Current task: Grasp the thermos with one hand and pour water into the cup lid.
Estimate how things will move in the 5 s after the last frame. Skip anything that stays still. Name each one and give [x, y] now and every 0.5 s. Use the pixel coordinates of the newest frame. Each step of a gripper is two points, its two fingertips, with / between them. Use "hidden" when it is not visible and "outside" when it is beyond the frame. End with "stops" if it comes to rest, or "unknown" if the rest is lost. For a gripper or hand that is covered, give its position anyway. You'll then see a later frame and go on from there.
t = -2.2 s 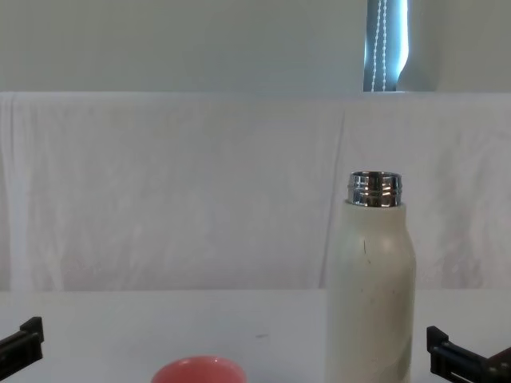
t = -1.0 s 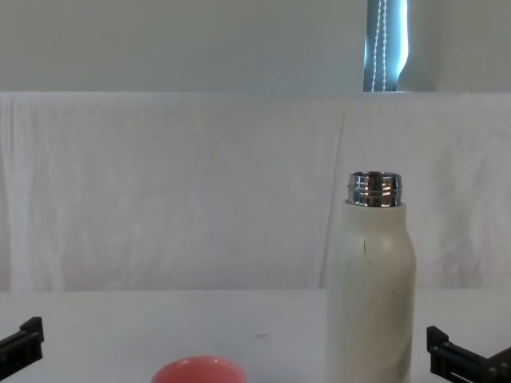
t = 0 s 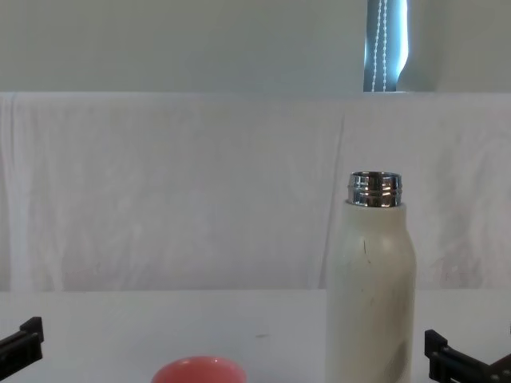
robot's right gripper: [428, 323]/outside [407, 325]/[490, 312] [384, 338]/[465, 324] [363, 341]/[443, 326] [348, 332]/[424, 316] [344, 323]/[419, 309] [337, 318]/[409, 304] [328, 308]/[399, 297] stops

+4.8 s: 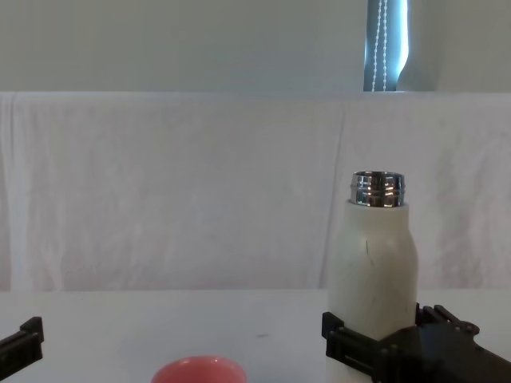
cream thermos with steel neck: [373, 292] [373, 292] [374, 292] [374, 292] [372, 286] [363, 270] [359, 266] [362, 264] [366, 261] [363, 268] [348, 282]
robot's right gripper: [327, 307]/[398, 296] [329, 306]/[396, 296] [329, 306]/[396, 296] [329, 306]/[396, 295] [326, 301]/[392, 287] [321, 274]/[385, 259] [313, 280]/[376, 253] [317, 276]/[380, 241] [322, 274]/[380, 229] [318, 292]/[368, 235] [307, 313]/[350, 244]

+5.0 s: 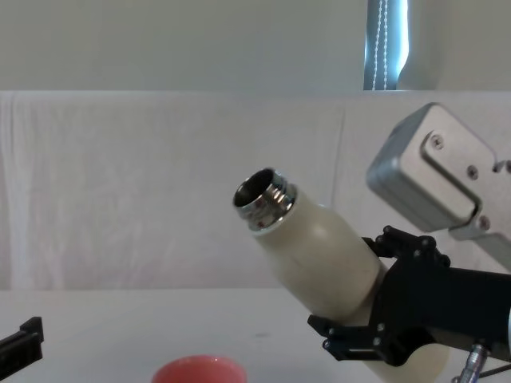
cream thermos with steel neck: [348, 282] [337, 281] [311, 295] [314, 306] [320, 308] [327, 310] stops
robot's right gripper: [307, 313]/[350, 244] [304, 312]/[340, 236] [285, 336]/[313, 252] [288, 352]/[309, 266] [302, 349]/[318, 264] [312, 350]/[323, 265] [314, 353]/[323, 268] [314, 353]/[324, 268] [314, 353]/[323, 269] [314, 354]/[323, 269] [314, 349]/[320, 265]

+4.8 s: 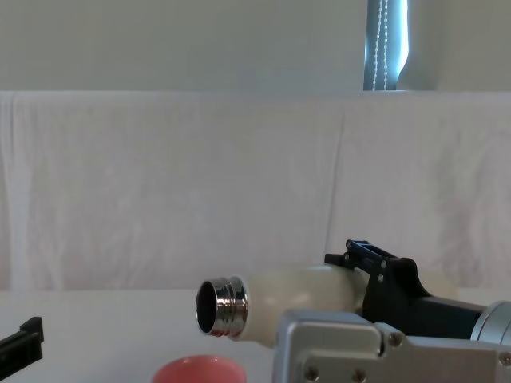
cream thermos with steel neck: [328, 310] [327, 310] [326, 310] [328, 306] [330, 304] [332, 300] stops
robot's right gripper: [314, 350]/[322, 266] [313, 351]/[318, 267] [314, 352]/[317, 268] [316, 348]/[316, 264] [319, 345]/[320, 262] [321, 342]/[321, 259] stops

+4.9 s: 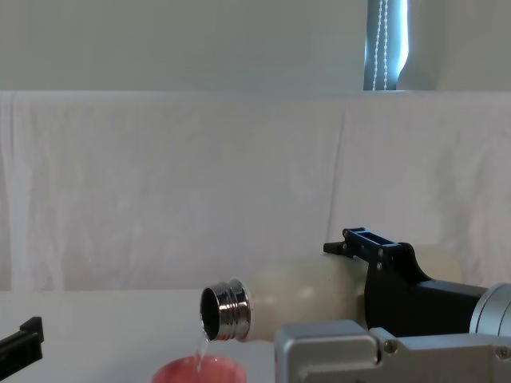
cream thermos with steel neck: [333, 297] [330, 296] [327, 296] [328, 294] [343, 285] [358, 276] [369, 269] [376, 264] [381, 261] [383, 259] [388, 258]
robot's right gripper: [322, 339]/[321, 256] [322, 340]/[321, 257] [311, 342]/[320, 258] [299, 337]/[323, 255] [303, 328]/[342, 254] [311, 306]/[361, 243] [326, 284]/[384, 236] [334, 279]/[396, 238] [337, 270]/[398, 239] [336, 270]/[398, 238] [349, 254]/[411, 236]

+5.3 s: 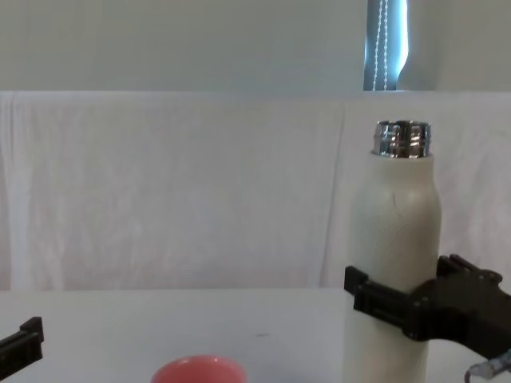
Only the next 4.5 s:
cream thermos with steel neck: [393, 260] [375, 276] [361, 284] [356, 287] [355, 288] [357, 289] stops
robot's right gripper: [350, 260]/[412, 246] [333, 284]/[393, 266] [319, 296]/[380, 276] [316, 299]/[375, 279] [315, 301]/[375, 280] [314, 301]/[377, 280] [314, 301]/[378, 281] [323, 305]/[387, 286] [334, 308]/[398, 290] [337, 313]/[402, 294]

